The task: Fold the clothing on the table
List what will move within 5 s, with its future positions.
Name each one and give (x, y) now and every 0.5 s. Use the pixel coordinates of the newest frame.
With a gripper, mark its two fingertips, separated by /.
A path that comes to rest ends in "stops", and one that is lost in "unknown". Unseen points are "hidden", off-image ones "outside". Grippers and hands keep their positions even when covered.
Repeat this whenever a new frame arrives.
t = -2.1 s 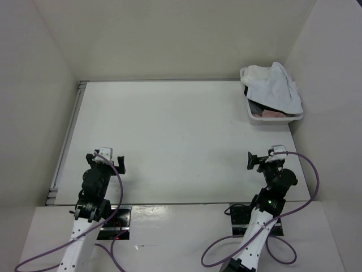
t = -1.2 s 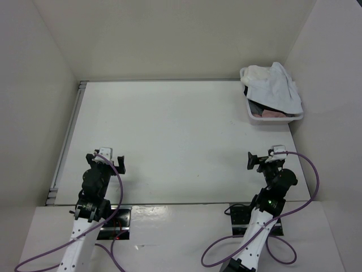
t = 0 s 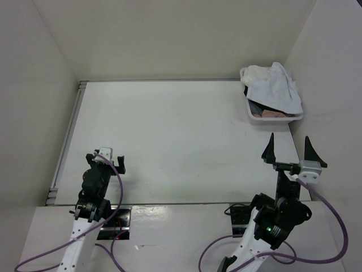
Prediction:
pale blue-white cloth: (275, 91) (275, 91) (275, 91) (275, 91) (275, 91) (275, 91) (275, 91) (274, 91) (272, 91) (270, 91) (253, 90)
cream white garment: (267, 83) (267, 83) (267, 83) (267, 83) (267, 83) (267, 83) (267, 83) (267, 83) (266, 83) (264, 84) (236, 97)
robot's left gripper: (103, 154)/(123, 156) (104, 152)/(124, 156) (86, 131)/(109, 139) (75, 91)/(101, 94) (104, 115)/(124, 116) (109, 118)/(128, 120) (112, 120)/(130, 122) (112, 119)/(130, 121) (112, 121)/(131, 122) (111, 119)/(130, 121) (103, 110)/(124, 113)
robot's right gripper: (275, 131)/(307, 134) (270, 137)/(302, 139) (274, 125)/(305, 125) (279, 98)/(299, 102) (255, 101)/(275, 102) (261, 110)/(279, 112) (265, 96)/(283, 98) (250, 96)/(267, 96) (259, 99)/(260, 99) (262, 92)/(263, 92) (248, 72)/(250, 71)

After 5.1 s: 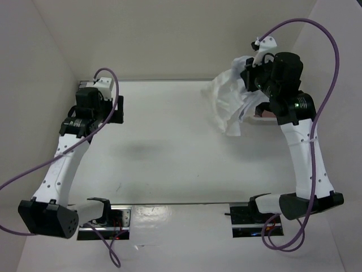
pale blue-white cloth: (249, 90) (247, 96) (305, 49) (292, 80) (282, 101) (282, 99) (282, 102) (285, 104) (285, 104) (290, 93) (267, 97)
cream white garment: (229, 101) (220, 124) (272, 70) (266, 88) (261, 100) (263, 97) (264, 98) (266, 96) (266, 96) (268, 96) (270, 96)
robot's left gripper: (102, 110)/(123, 113) (95, 114)/(117, 116) (94, 118)/(116, 120) (94, 117)/(116, 120) (96, 124)/(117, 126) (97, 124)/(118, 127) (100, 125)/(121, 128) (101, 124)/(121, 127) stops
robot's right gripper: (243, 73)/(245, 72) (240, 84)/(242, 83) (310, 33)/(312, 33) (297, 54)/(299, 54) (281, 85)/(283, 85) (288, 69)/(290, 69) (254, 101)/(271, 99) (279, 93)/(299, 93) (284, 92)/(293, 92) (289, 82)/(289, 82) (266, 71)/(266, 71)

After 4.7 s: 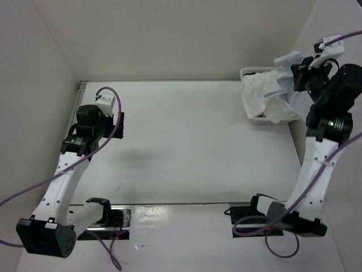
pale blue-white cloth: (294, 85) (241, 108) (201, 125) (194, 127) (189, 128) (189, 128) (189, 128) (189, 128) (188, 128) (184, 127) (179, 126)
robot's left gripper: (102, 123)/(123, 127) (105, 124)/(125, 128) (109, 126)/(128, 132) (122, 127)/(139, 133) (137, 123)/(153, 131) (144, 134)/(158, 139) (147, 134)/(157, 137) (152, 129)/(160, 131) (155, 131)/(158, 132) (150, 131)/(150, 131) (144, 127)/(144, 127)
robot's right gripper: (293, 65)/(293, 65) (223, 90)/(223, 90) (194, 119)/(194, 119) (166, 130)/(174, 119) (175, 124)/(187, 111) (222, 106)/(239, 100) (220, 108)/(237, 102) (221, 111)/(238, 104) (222, 111)/(238, 104) (218, 118)/(233, 109) (195, 144)/(206, 129)

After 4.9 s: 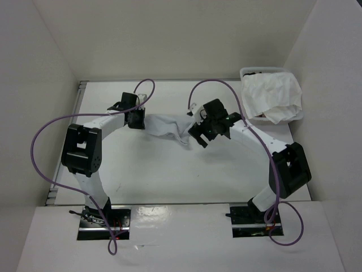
pale blue-white cloth: (179, 126) (179, 126) (178, 125) (178, 125) (177, 125) (177, 114) (176, 113) (214, 125) (208, 129) (200, 133) (193, 133)
robot's left gripper: (144, 128)/(144, 128) (144, 128)/(144, 128) (143, 127)/(143, 127) (143, 127)/(143, 127) (143, 127)/(143, 127) (137, 100)/(137, 100) (116, 85)/(116, 85) (95, 91)/(96, 91) (118, 108)/(126, 111) (140, 115)/(154, 121) (156, 120)/(167, 127)
robot's right gripper: (199, 143)/(210, 129) (186, 144)/(195, 129) (178, 148)/(187, 132) (180, 147)/(186, 136) (186, 141)/(186, 141) (214, 95)/(214, 95) (234, 88)/(234, 88) (257, 85)/(257, 85) (230, 90)/(230, 90) (193, 106)/(193, 106) (194, 97)/(194, 97)

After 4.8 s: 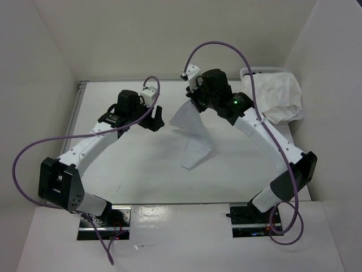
pale blue-white cloth: (194, 134) (191, 132) (188, 130) (187, 131) (187, 132) (187, 128) (179, 120) (169, 123) (168, 123) (170, 112) (173, 94)
robot's left gripper: (152, 118)/(164, 124) (161, 123)/(171, 133) (157, 114)/(168, 124) (163, 113)/(164, 114) (166, 122)/(166, 122) (158, 119)/(158, 119) (149, 99)/(149, 99) (151, 97)/(151, 97) (146, 97)/(146, 97) (146, 84)/(146, 84) (149, 65)/(149, 65)
robot's right gripper: (192, 101)/(192, 101) (195, 90)/(195, 90) (194, 93)/(194, 93) (191, 97)/(191, 97) (193, 97)/(193, 97) (204, 92)/(204, 92) (211, 90)/(211, 90) (198, 98)/(198, 98) (201, 97)/(201, 97) (203, 88)/(203, 88) (215, 67)/(215, 67)

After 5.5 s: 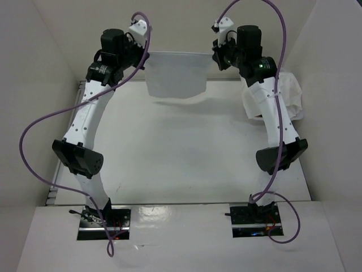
pale blue-white cloth: (177, 74) (177, 118) (177, 132) (177, 143) (178, 152) stops
robot's left gripper: (148, 54)/(148, 54) (148, 112)/(148, 112) (145, 142)/(145, 142) (147, 156)/(147, 157) (149, 160)/(151, 174) (148, 137)/(156, 150) (146, 126)/(159, 133) (143, 129)/(158, 133) (140, 127)/(155, 130) (137, 129)/(154, 133) (138, 129)/(154, 133)
robot's right gripper: (214, 57)/(214, 57) (210, 110)/(210, 110) (205, 140)/(205, 140) (206, 158)/(206, 158) (208, 187)/(208, 168) (211, 149)/(220, 133) (209, 129)/(222, 118) (209, 124)/(224, 116) (205, 128)/(220, 121) (207, 128)/(222, 121) (202, 133)/(216, 127)

